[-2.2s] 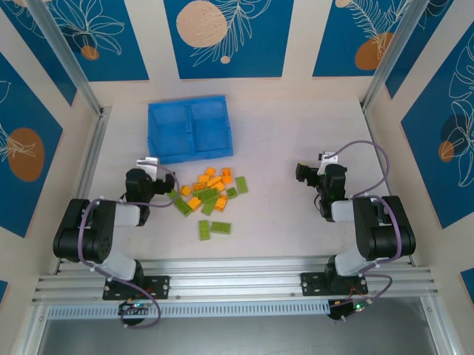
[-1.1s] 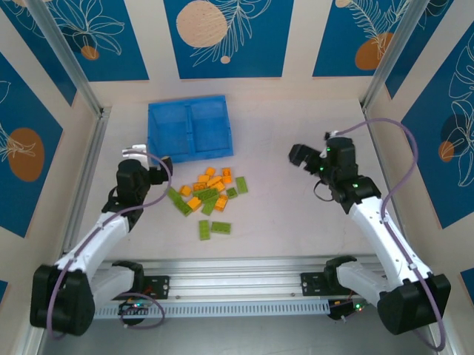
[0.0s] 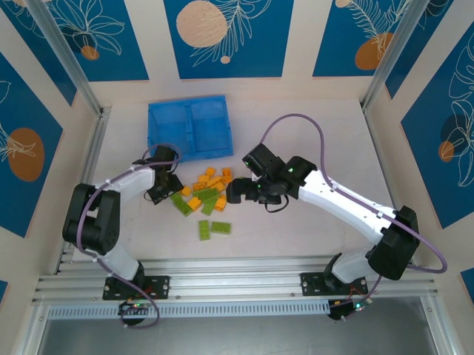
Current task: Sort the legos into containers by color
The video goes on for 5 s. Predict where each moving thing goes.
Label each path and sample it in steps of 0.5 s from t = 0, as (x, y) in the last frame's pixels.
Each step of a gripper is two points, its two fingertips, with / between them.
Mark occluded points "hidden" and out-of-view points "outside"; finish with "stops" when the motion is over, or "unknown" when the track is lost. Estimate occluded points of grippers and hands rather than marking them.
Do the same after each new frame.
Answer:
green lego brick: (173, 195) (172, 196) (166, 158) (169, 131) (173, 138) stops
rounded orange lego brick: (227, 175) (227, 175) (227, 175) (227, 175) (227, 175) (227, 175) (227, 175) (228, 168) hidden hidden (204, 145)
robot's left gripper: (161, 198)/(176, 190) (167, 197)/(175, 193) (160, 156)/(167, 154) (161, 128)/(168, 126) (157, 122)/(170, 118) (171, 151)/(186, 153) (169, 182)/(187, 190) (164, 180)/(188, 191) (151, 180)/(178, 180) (148, 189)/(174, 183) (150, 196)/(176, 187)
robot's right gripper: (233, 198)/(260, 198) (227, 199)/(255, 198) (227, 191)/(255, 192) (231, 192)/(259, 194) (234, 187)/(263, 189) (222, 170)/(246, 171) (222, 171)/(234, 172) (225, 169)/(233, 169) (204, 111)/(212, 110) (204, 137)/(211, 135) (201, 129)/(213, 126)

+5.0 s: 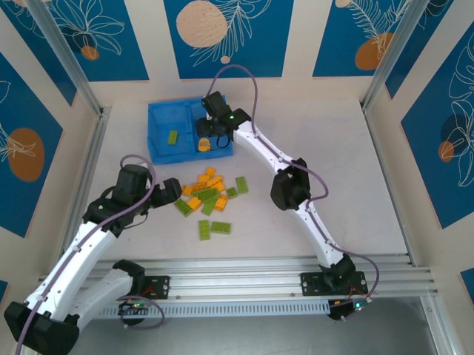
green lego brick: (183, 207) (183, 207) (183, 207) (181, 209) (173, 181) (169, 135) (177, 136) (179, 138) stops
robot's left gripper: (150, 196)/(176, 187) (158, 210)/(181, 197) (168, 213)/(182, 201) (174, 213)/(183, 205) (169, 189)/(176, 185) (163, 124)/(170, 122) (163, 131)/(174, 127) (140, 115)/(152, 111) (140, 170)/(159, 173) (144, 172)/(165, 175) (147, 173)/(167, 177)
robot's right gripper: (201, 128)/(213, 126) (223, 139)/(243, 138) (223, 167)/(249, 166) (223, 169)/(247, 169) (215, 181)/(237, 180) (221, 181)/(244, 180) (232, 183)/(255, 182) (215, 186)/(238, 182) (187, 197)/(204, 190) (184, 206)/(198, 197) (189, 208)/(197, 202)

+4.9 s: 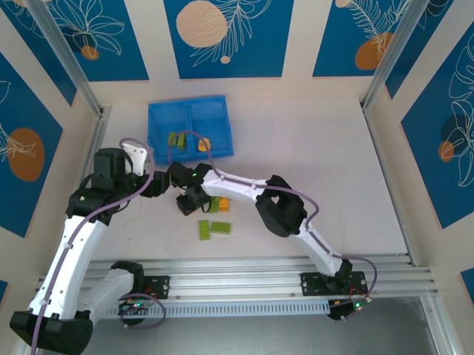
green lego brick: (213, 196) (213, 196) (213, 196) (213, 196) (213, 196) hidden hidden hidden hidden (176, 129) (177, 129)
robot's left gripper: (145, 172)/(166, 176) (164, 175)/(182, 183) (168, 176)/(186, 181) (160, 187)/(183, 183) (182, 194)/(205, 193) (202, 205)/(226, 203) (206, 199)/(222, 197) (203, 183)/(219, 182) (167, 127)/(182, 122) (165, 133)/(180, 120) (157, 125)/(174, 113)
robot's right gripper: (188, 209)/(197, 202) (198, 181)/(208, 177) (200, 128)/(210, 126) (201, 133)/(215, 131) (227, 133)/(244, 132) (259, 163)/(283, 167) (258, 164)/(282, 167) (248, 175)/(270, 178) (251, 174)/(273, 178) (256, 175)/(279, 179) (242, 182)/(265, 184)

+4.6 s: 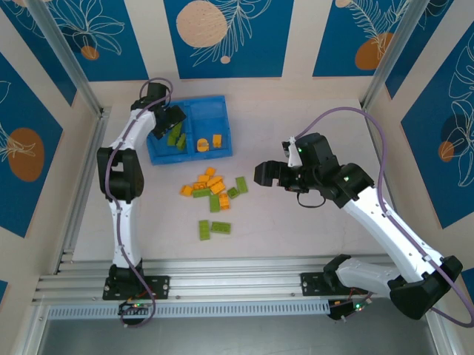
orange lego brick: (186, 191) (186, 191) (186, 191) (186, 191) hidden hidden hidden hidden hidden (213, 134) (213, 134)
robot's left gripper: (165, 132)/(180, 120) (150, 123)/(168, 114) (147, 179)/(168, 187) (152, 182)/(172, 189) (155, 183)/(174, 190) (159, 181)/(180, 189) (159, 183)/(180, 189) (159, 189)/(180, 190) (175, 200)/(197, 201) (190, 206)/(204, 210) (200, 202)/(204, 203)
robot's right gripper: (256, 175)/(279, 179) (231, 185)/(254, 185) (182, 195)/(198, 185) (179, 193)/(189, 180) (185, 195)/(189, 189) (188, 152)/(194, 148) (202, 132)/(209, 129) (198, 127)/(209, 123) (219, 124)/(234, 119) (246, 165)/(265, 160) (246, 167)/(266, 163)

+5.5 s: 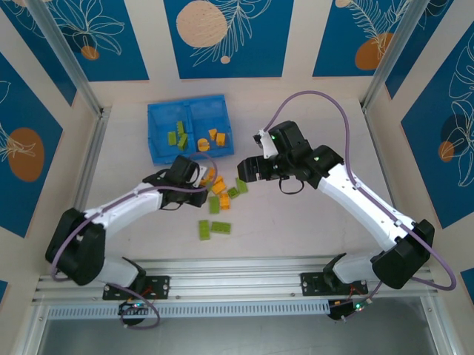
green lego brick: (207, 189) (183, 159) (160, 130) stops
robot's left gripper: (202, 196)/(204, 196) (170, 137)/(173, 137) (164, 126)/(168, 125) (163, 125)/(171, 122) (166, 144)/(177, 145) (174, 183)/(189, 192) (169, 181)/(193, 194) (167, 183)/(191, 195) stops
robot's right gripper: (241, 172)/(259, 168) (243, 167)/(262, 165) (256, 166)/(275, 165) (258, 168)/(277, 167) (225, 171)/(244, 171) (194, 182)/(212, 187) (192, 186)/(208, 190) (191, 185)/(205, 190) (193, 191)/(207, 194) (194, 189)/(206, 192) (195, 189)/(207, 190)

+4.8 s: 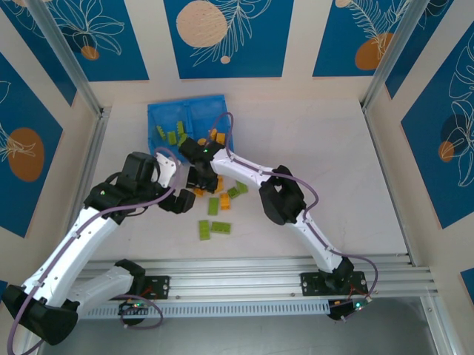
orange lego brick: (199, 189) (202, 187) (206, 180) (213, 155) (218, 145) stops
green lego brick: (204, 230) (204, 230) (204, 230) (204, 230) (204, 230) (204, 230) (204, 230) (204, 230) (199, 232) (187, 198) (174, 155)
robot's left gripper: (168, 185)/(192, 197) (167, 187)/(191, 199) (166, 185)/(190, 199) (165, 182)/(189, 195) (163, 183)/(188, 193) (168, 197)/(193, 195) (186, 230)/(206, 226) (191, 228)/(209, 225) (193, 229)/(202, 227) (169, 172)/(177, 169) (161, 129)/(168, 128)
robot's right gripper: (194, 188)/(207, 190) (197, 190)/(206, 190) (200, 176)/(209, 175) (206, 132)/(215, 131) (201, 126)/(215, 124) (222, 126)/(240, 126) (247, 164)/(270, 169) (247, 163)/(270, 168) (242, 178)/(260, 183) (243, 178)/(261, 181) (252, 176)/(270, 180)

